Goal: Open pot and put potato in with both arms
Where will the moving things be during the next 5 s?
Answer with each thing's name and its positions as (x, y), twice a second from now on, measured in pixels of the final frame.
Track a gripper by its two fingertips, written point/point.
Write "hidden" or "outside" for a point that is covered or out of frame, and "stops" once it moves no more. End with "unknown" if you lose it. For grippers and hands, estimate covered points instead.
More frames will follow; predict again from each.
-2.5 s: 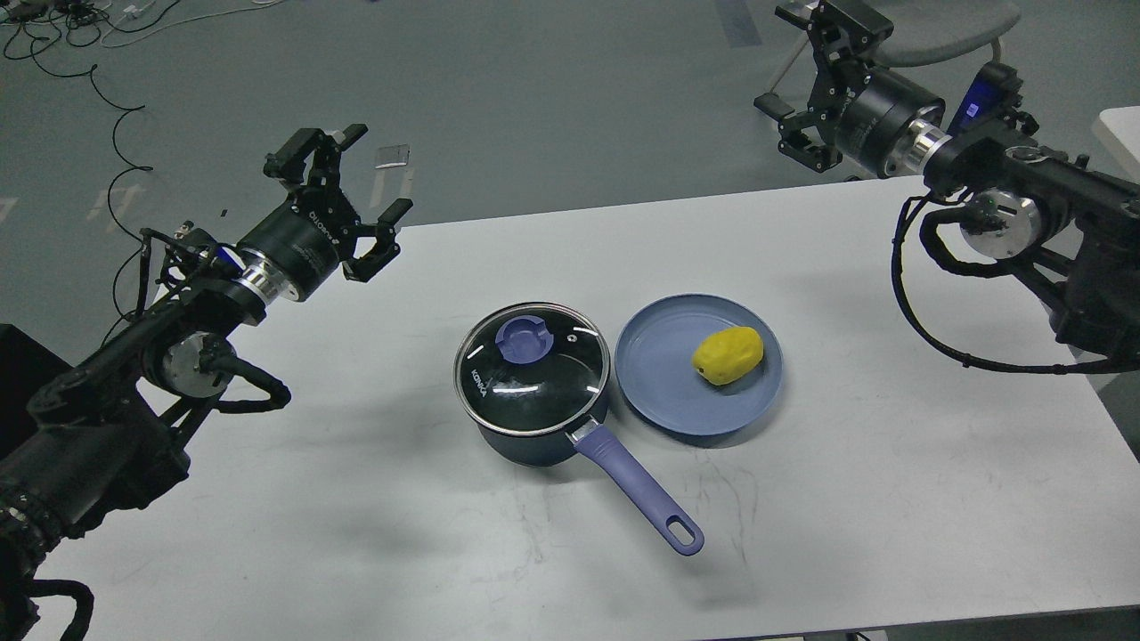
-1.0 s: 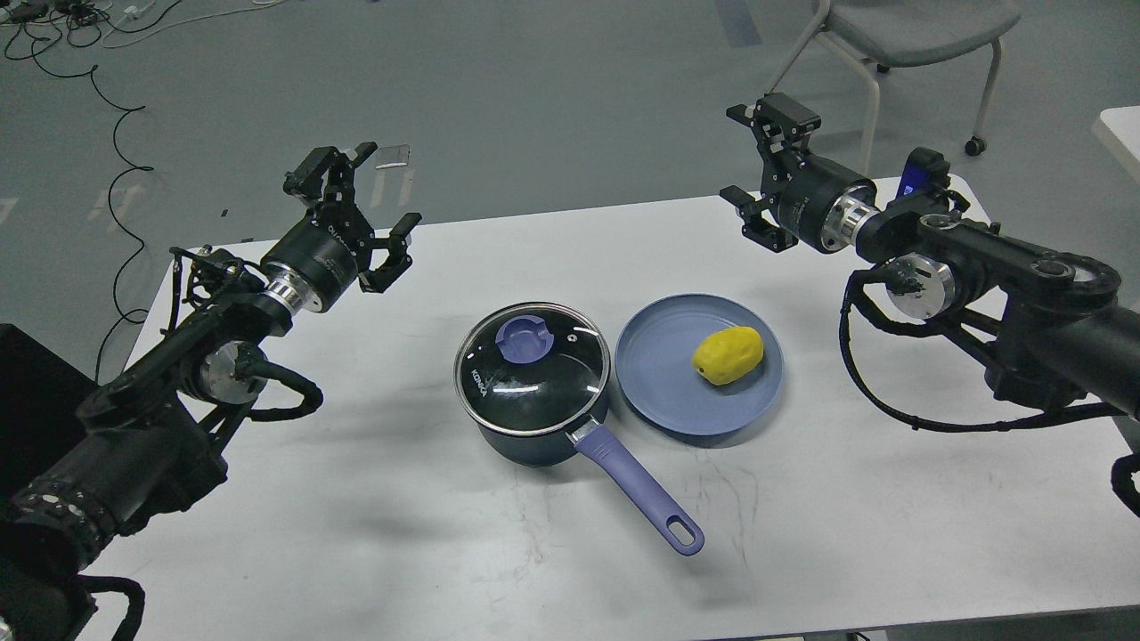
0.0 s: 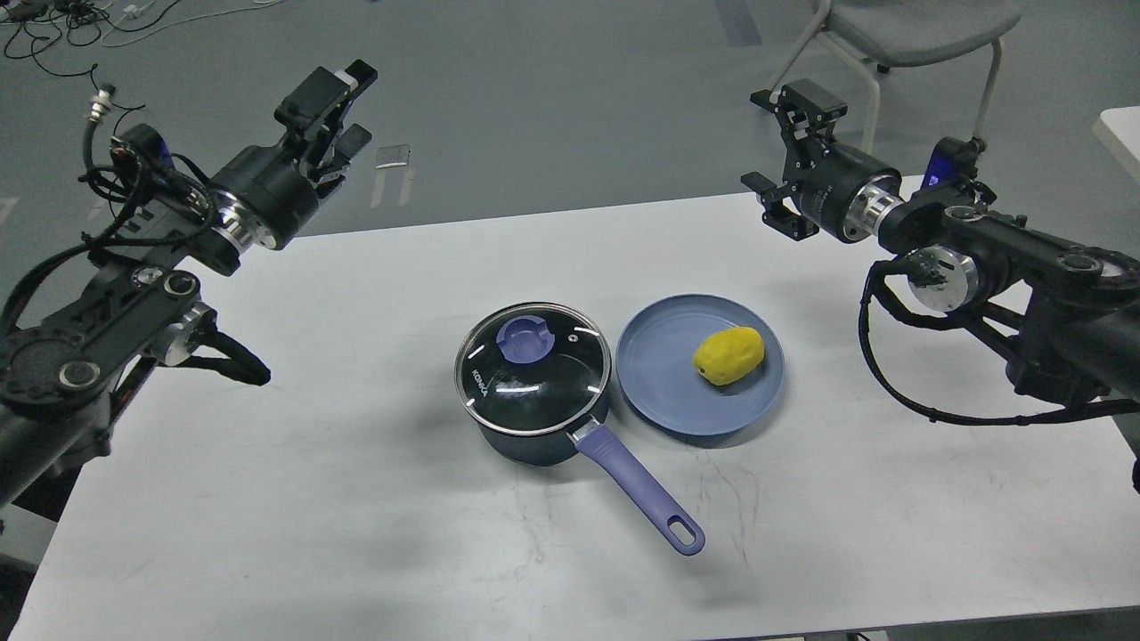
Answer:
glass lid with blue knob: (533, 369) (533, 369) (533, 369) (533, 369) (533, 369) (533, 369) (533, 369) (533, 368) (535, 362) (504, 324) (412, 319)
robot's left gripper: (372, 68)/(373, 128) (463, 235)/(411, 203) (552, 332)/(505, 272) (559, 352)/(514, 297) (563, 372)/(521, 314) (556, 376)/(513, 320) (563, 381)/(526, 328) (558, 359)/(537, 330) (555, 353)/(537, 330) (527, 299)/(508, 276) (433, 298)/(412, 277)
robot's right gripper: (750, 99)/(740, 175) (815, 69)/(796, 147) (819, 85)/(801, 162) (821, 85)/(804, 161) (821, 92)/(804, 168) (821, 90)/(804, 166) (823, 93)/(806, 168) (828, 95)/(812, 170) stops

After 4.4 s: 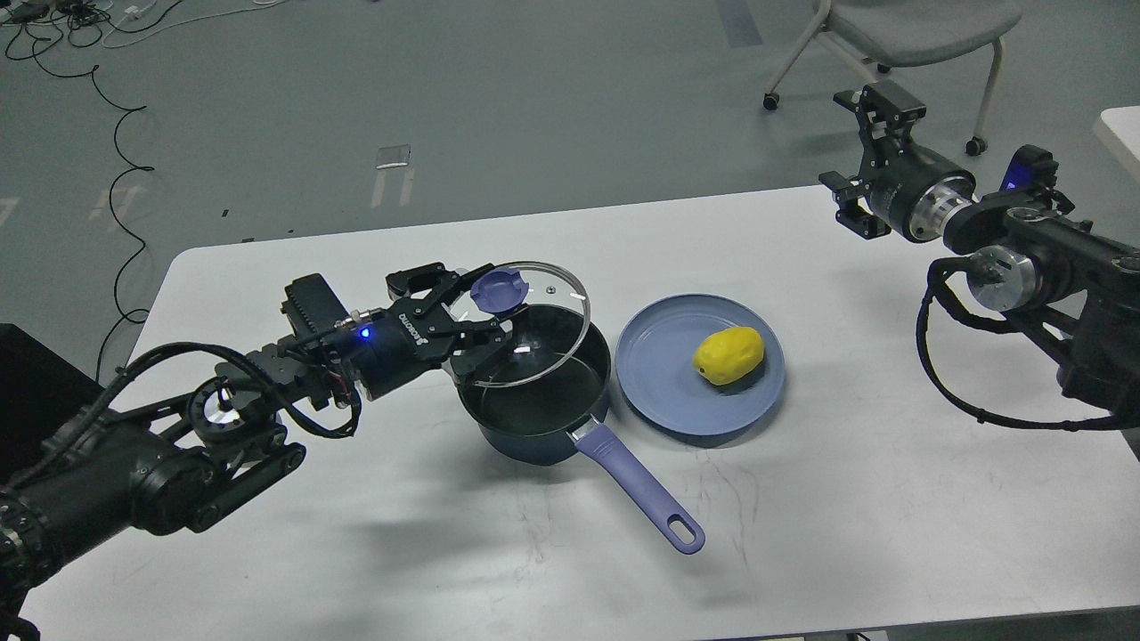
glass lid with blue knob: (515, 324) (423, 320) (337, 386) (330, 400) stops
robot's left gripper: (531, 307)/(512, 283) (450, 297)/(430, 275) (356, 365)/(334, 350) (351, 384)/(319, 367) (356, 398)/(302, 373) (285, 273)/(228, 277) (172, 102)/(169, 160) (165, 88)/(182, 153) (170, 97)/(185, 162) (168, 104)/(183, 168) (173, 107)/(187, 170)
robot's right gripper: (835, 97)/(819, 172) (836, 97)/(820, 171) (829, 103)/(815, 177) (828, 103)/(814, 177) (828, 103)/(813, 177) (763, 74)/(782, 134) (702, 258)/(747, 227) (738, 313)/(770, 258) (740, 283)/(768, 223) (713, 315)/(736, 252) (742, 364)/(764, 303)

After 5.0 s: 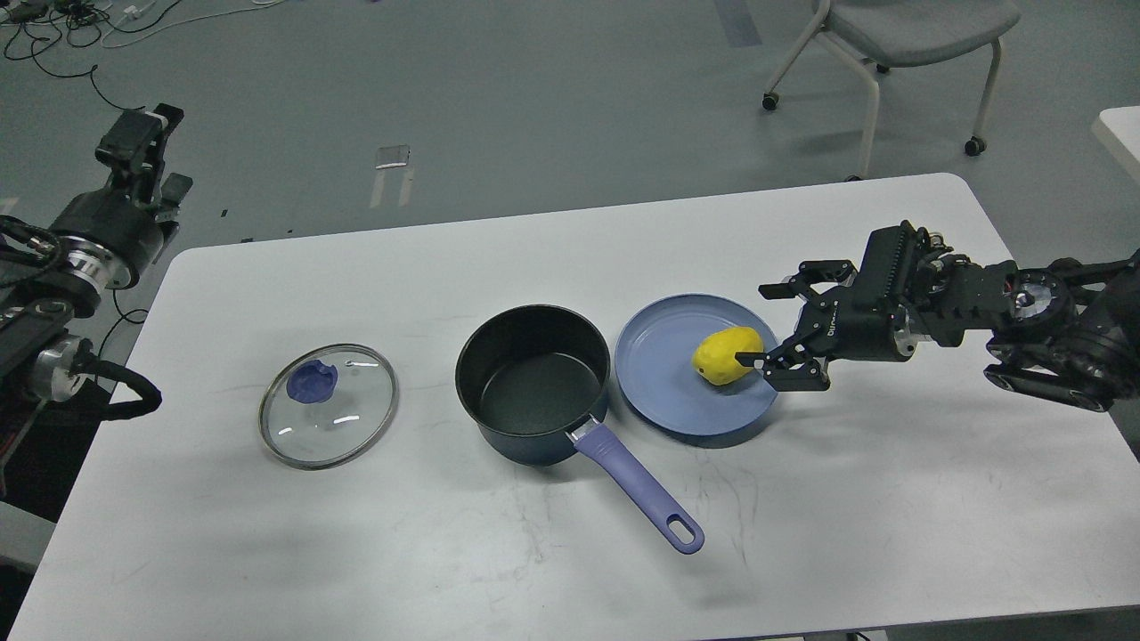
yellow potato: (729, 354) (732, 356) (736, 338) (745, 335) (749, 336) (741, 332) (679, 284) (544, 278) (539, 332) (535, 324) (532, 353)
robot's left gripper: (173, 107)/(187, 171) (160, 114)/(174, 177) (161, 118)/(174, 181) (154, 123)/(166, 186) (155, 125)/(167, 187) (144, 127)/(156, 190) (142, 127)/(154, 189) (141, 126)/(154, 189) (135, 134)/(147, 196) (129, 133)/(141, 196) (114, 135)/(126, 197)
robot's right gripper: (742, 364)/(764, 304) (720, 366)/(741, 307) (724, 373)/(745, 314) (723, 374)/(744, 315) (741, 379)/(762, 324) (729, 357)/(740, 332) (668, 282)/(678, 263) (520, 304)/(530, 280) (527, 362)/(544, 324) (516, 355)/(538, 317) (522, 345)/(556, 296)

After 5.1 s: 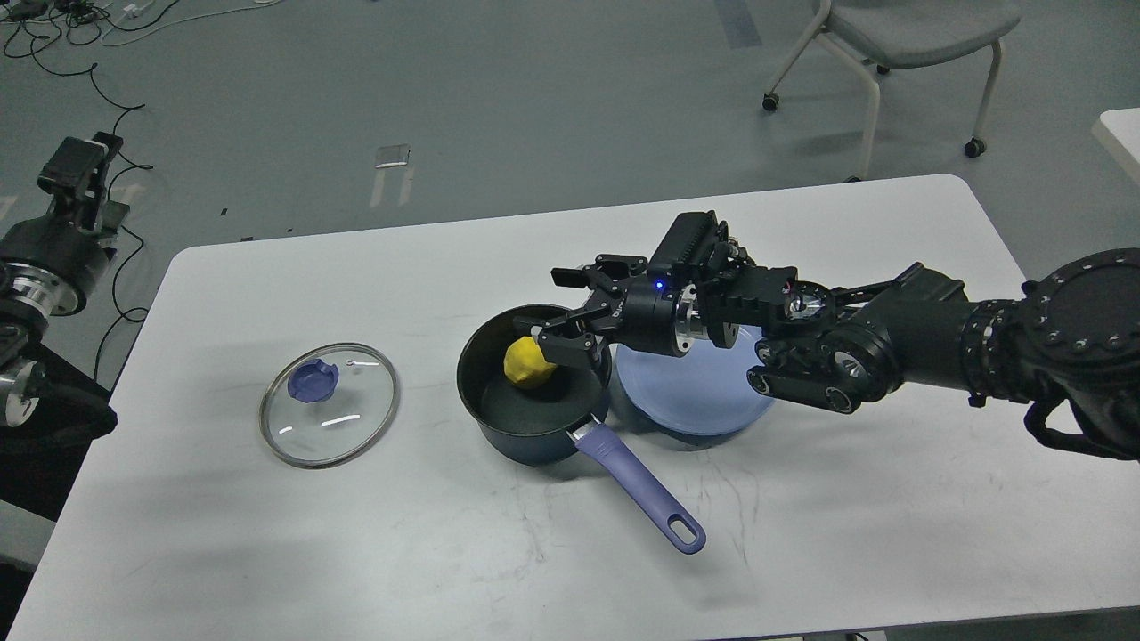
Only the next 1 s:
yellow potato: (531, 361) (566, 363) (566, 363)
robot's left gripper: (112, 135)/(124, 198) (121, 123)/(137, 187) (204, 58)/(251, 133)
robot's right gripper: (519, 336)/(557, 287) (475, 151)/(529, 142) outside/(727, 67)

